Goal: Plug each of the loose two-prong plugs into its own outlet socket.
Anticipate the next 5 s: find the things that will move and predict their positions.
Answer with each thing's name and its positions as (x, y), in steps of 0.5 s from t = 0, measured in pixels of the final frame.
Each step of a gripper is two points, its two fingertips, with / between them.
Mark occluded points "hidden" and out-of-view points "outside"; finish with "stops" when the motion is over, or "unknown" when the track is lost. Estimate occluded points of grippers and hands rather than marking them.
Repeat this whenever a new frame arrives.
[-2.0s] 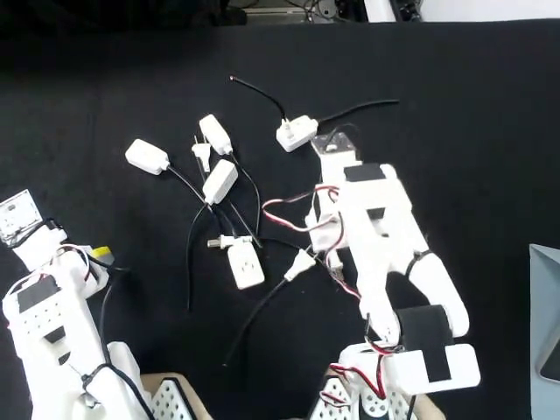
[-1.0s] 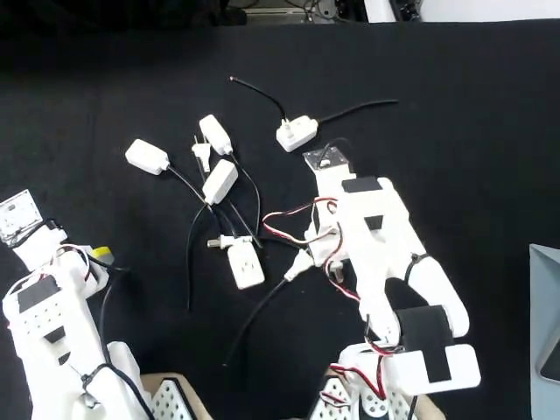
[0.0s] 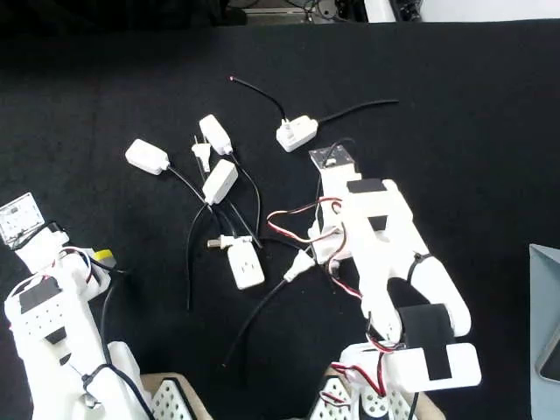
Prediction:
white outlet socket with black cord: (246, 264) (246, 264) (246, 264) (246, 264) (246, 264) (246, 264) (246, 264) (241, 265) (216, 262) (181, 262) (159, 264)
white outlet socket with black cord: (147, 157) (147, 157) (147, 157) (147, 157) (147, 157) (147, 157) (147, 157) (147, 157) (145, 155) (139, 151) (137, 150)
white two-prong plug with black cord: (333, 257) (334, 260) (304, 227) (246, 222) (240, 227) (250, 221) (282, 205) (300, 199) (299, 206) stops
left gripper: (110, 252)/(102, 253) (110, 252)/(102, 253) (145, 223)/(136, 222) (201, 197)/(190, 195) (227, 202)/(191, 197) (229, 210)/(177, 206) (243, 230)/(199, 226) (254, 245)/(215, 243) (241, 248)/(205, 245) (209, 247)/(174, 235) (180, 233)/(147, 223)
right gripper: (326, 258)/(341, 259) (326, 260)/(342, 260) (298, 230)/(313, 228) (241, 228)/(255, 222) (234, 234)/(248, 226) (244, 228)/(258, 219) (275, 211)/(290, 205) (293, 205)/(309, 201) (292, 211)/(308, 207) stops

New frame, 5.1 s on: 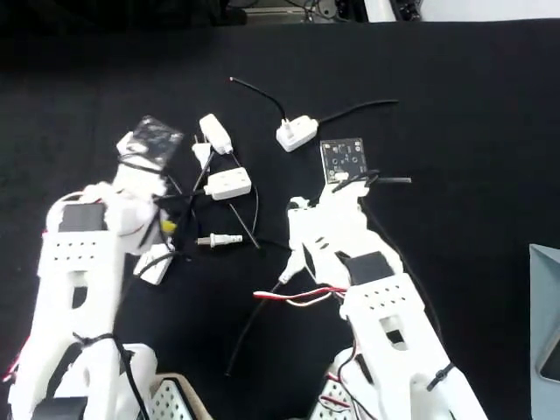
white outlet socket with black cord: (155, 263) (155, 263) (145, 265) (138, 252) (131, 245) (133, 246) (127, 246) (117, 245) (127, 243) (145, 237) (150, 233)
left gripper: (173, 229)/(142, 220) (184, 271)/(142, 255) (171, 271)/(130, 258) (148, 264)/(122, 249) (141, 253)/(116, 239) (154, 251)/(120, 236) (151, 247)/(116, 234) (135, 241)/(107, 233) (144, 241)/(117, 232) (158, 243)/(132, 231) (158, 245)/(134, 231)

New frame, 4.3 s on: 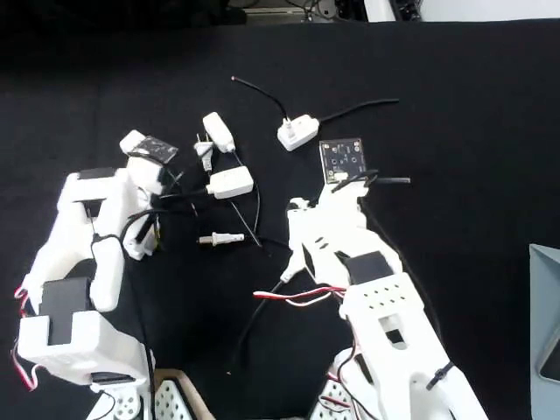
white outlet socket with black cord: (143, 239) (148, 235) (153, 231) (157, 228) (157, 228) (157, 228) (157, 228) hidden hidden hidden hidden
white two-prong plug with black cord: (299, 206) (299, 206) (299, 206) (293, 208) (250, 218) (178, 220) hidden hidden hidden hidden hidden
left gripper: (158, 241)/(131, 231) (158, 244)/(133, 231) (158, 247)/(136, 232) (154, 249)/(134, 235) (131, 250)/(117, 247) (103, 253)/(94, 254) stops
right gripper: (292, 211)/(308, 207) (292, 211)/(308, 207) (292, 211)/(308, 207) (286, 214)/(302, 209) (244, 225)/(258, 217) (169, 230)/(180, 218) (147, 235)/(157, 223) (148, 236)/(158, 224) (148, 238)/(159, 226) (151, 239)/(161, 227) (155, 239)/(166, 226)

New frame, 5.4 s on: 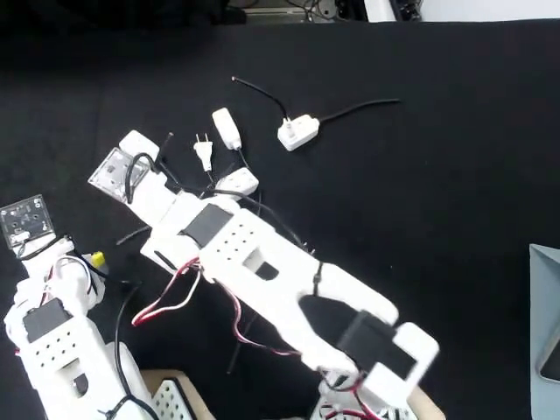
white outlet socket with black cord: hidden hidden hidden hidden (325, 149) (323, 156) (328, 161) (328, 161) (328, 150) (328, 137) (328, 135)
white outlet socket with black cord: (236, 186) (251, 182) (265, 178) (280, 174) stops
white socket and plug pair: (298, 132) (298, 122) (298, 112) (298, 102) (294, 98) stops
white two-prong plug with black cord: hidden hidden hidden hidden hidden (311, 165) (316, 183) (316, 183) (316, 172) (315, 158) (315, 155)
left gripper: (102, 255)/(95, 255) (102, 255)/(95, 255) (102, 255)/(95, 255) (102, 255)/(95, 255) (102, 255)/(95, 255) (102, 255)/(95, 255) (103, 255)/(95, 256) (105, 257)/(97, 258) (113, 255)/(105, 256) (124, 253)/(115, 253) (163, 215)/(153, 213)
right gripper: (164, 237)/(174, 225) (213, 209)/(225, 199) (262, 180)/(276, 174) (311, 151)/(326, 148) (313, 148)/(330, 145) (325, 151)/(345, 147) (364, 151)/(386, 151) (329, 174)/(354, 173) (328, 167)/(350, 167) (336, 154)/(354, 154) (342, 166)/(357, 166)

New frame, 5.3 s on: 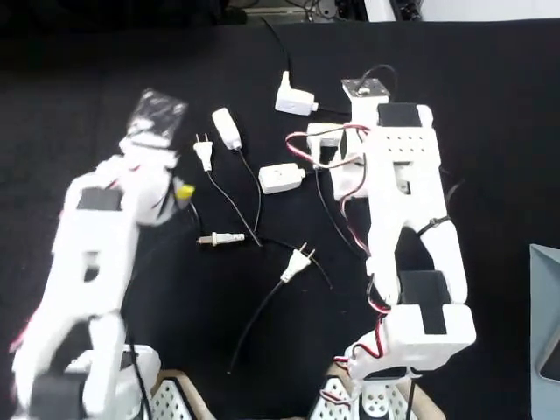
white outlet socket with black cord: (281, 178) (281, 178) (281, 178) (282, 181) (282, 185) (276, 184) (246, 193) (219, 227) (204, 261) (202, 270) (198, 285)
left gripper: (193, 191)/(182, 186) (258, 168)/(243, 160) (288, 170)/(265, 157) (289, 189)/(267, 164) (289, 205)/(270, 171) (290, 194)/(268, 173) (262, 200)/(238, 183) (235, 231)/(212, 215) (217, 265)/(196, 249) (207, 279)/(189, 259) (222, 305)/(191, 274)
right gripper: (341, 176)/(356, 176) (350, 174)/(365, 174) (364, 182)/(379, 182) (365, 181)/(380, 181) (365, 182)/(380, 182) stops

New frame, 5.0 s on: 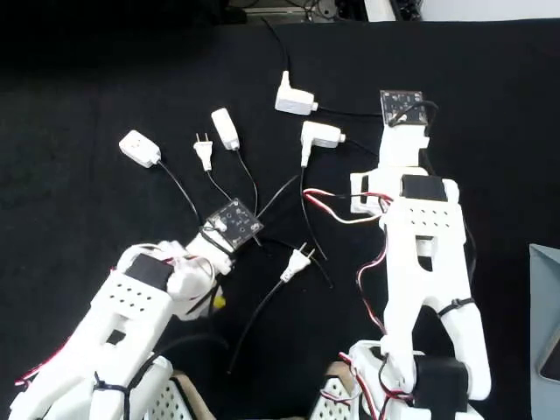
white outlet socket with black cord: (198, 285) (193, 276) (189, 269) (186, 262) (183, 255) (177, 263) (172, 271) stops
left gripper: (222, 305)/(191, 274) (215, 281)/(184, 261) (211, 272)/(181, 254) (206, 262)/(179, 247) (202, 253)/(176, 240) (195, 266)/(169, 249) (188, 278)/(163, 259) (168, 274)/(149, 261) (145, 270)/(133, 267) (132, 282)/(123, 281) (133, 283)/(124, 282)
right gripper: (362, 186)/(377, 186) (362, 186)/(377, 186) (362, 186)/(377, 186) (362, 187)/(377, 187) (361, 187)/(376, 187) (361, 187)/(376, 187) (361, 187)/(376, 187) (337, 193)/(353, 192) (286, 209)/(304, 206) (231, 230)/(250, 225) (225, 237)/(234, 224)

